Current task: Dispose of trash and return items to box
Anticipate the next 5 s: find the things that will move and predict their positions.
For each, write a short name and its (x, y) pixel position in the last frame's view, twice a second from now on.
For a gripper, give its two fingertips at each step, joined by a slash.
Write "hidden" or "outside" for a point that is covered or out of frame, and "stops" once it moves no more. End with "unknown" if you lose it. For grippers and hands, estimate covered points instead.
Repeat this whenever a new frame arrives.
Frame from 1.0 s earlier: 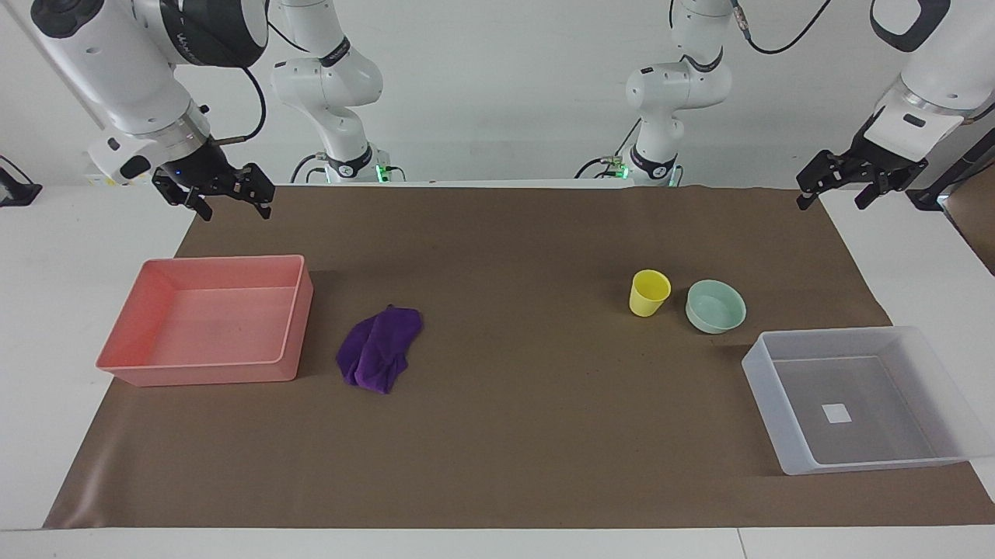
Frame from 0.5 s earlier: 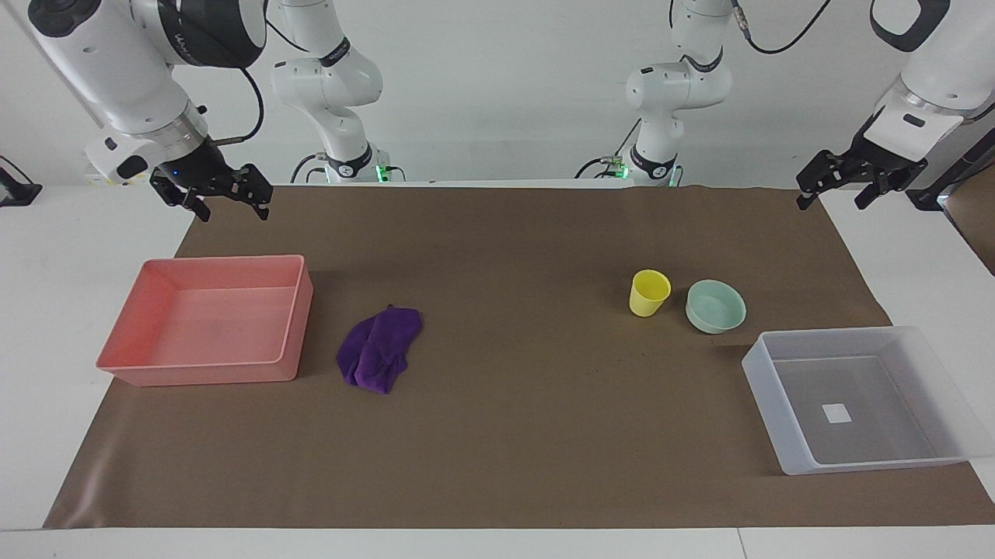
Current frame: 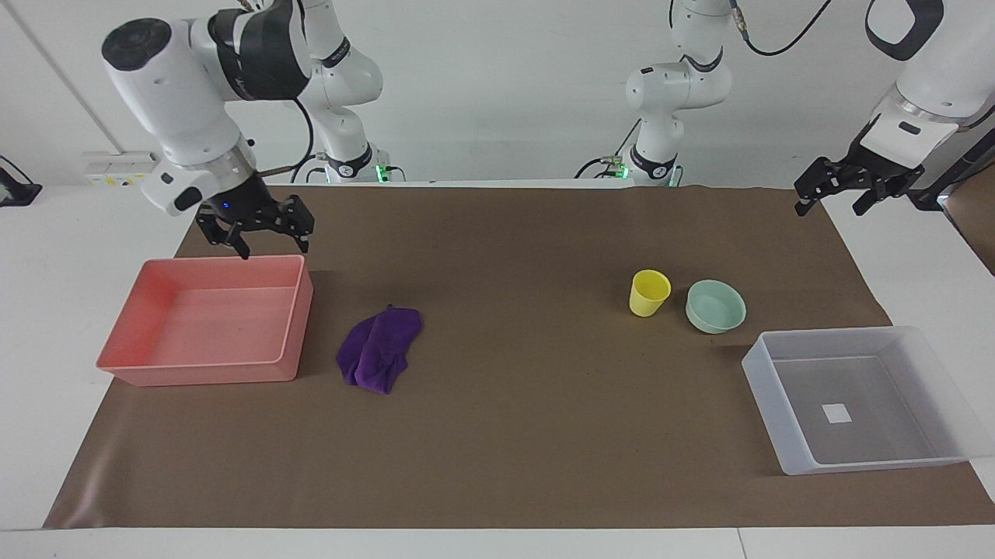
purple cloth: (379, 346) (379, 346) (379, 346) (376, 346) (367, 330) (305, 286) (239, 275) (237, 285) (252, 316) stops
pale green bowl: (715, 306) (715, 306) (715, 306) (715, 306) (715, 306) (712, 307) (732, 278) (799, 308) (840, 388) (840, 416) (840, 419)
robot's left gripper: (804, 211)/(858, 210) (803, 212)/(856, 211) (800, 213)/(853, 212) (751, 259)/(796, 258) (715, 291)/(755, 289) (719, 313)/(738, 311) (751, 287)/(752, 287) (825, 292)/(827, 292) (869, 390)/(871, 390) (868, 399)/(893, 387) (758, 288)/(801, 280)
robot's right gripper: (248, 255)/(302, 250) (331, 334)/(380, 324) (347, 363)/(388, 356) (361, 362)/(377, 359) (357, 341)/(365, 340) (293, 294)/(301, 293) (210, 277)/(218, 277) (224, 293)/(231, 293) (206, 289)/(245, 286) (206, 247)/(257, 239) (202, 213)/(257, 205)

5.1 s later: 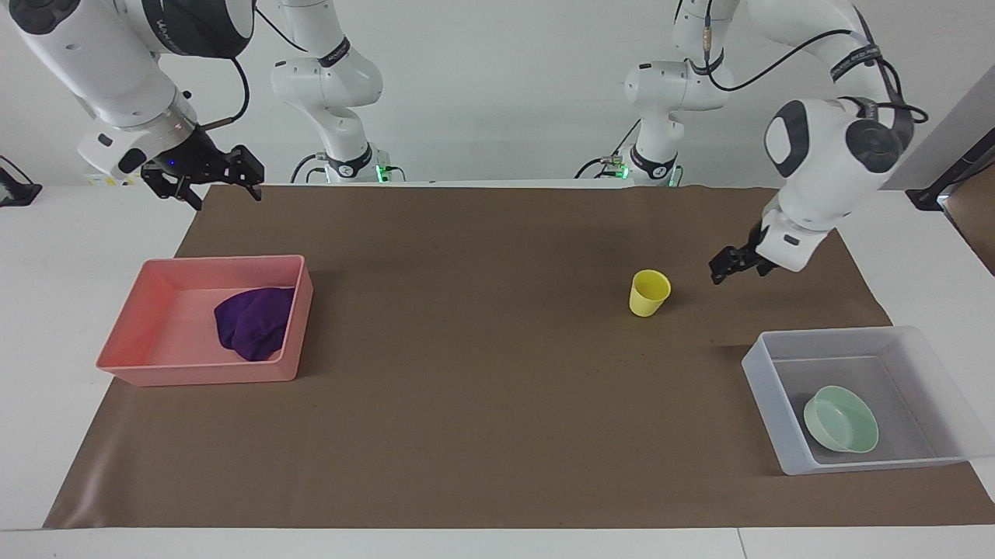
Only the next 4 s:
yellow cup: (648, 292) (648, 292) (648, 292) (664, 299) (781, 335) (875, 384) (853, 403) (846, 408) (846, 408)
robot's left gripper: (720, 282)/(762, 274) (658, 291)/(696, 284) (660, 293)/(670, 290) (668, 293)/(669, 293) (805, 323)/(806, 323) (889, 370)/(889, 370) (863, 394)/(871, 384) (840, 314)/(876, 297) (774, 213)/(819, 207)
robot's right gripper: (201, 205)/(256, 196) (202, 183)/(256, 174) (192, 193)/(248, 188) stops

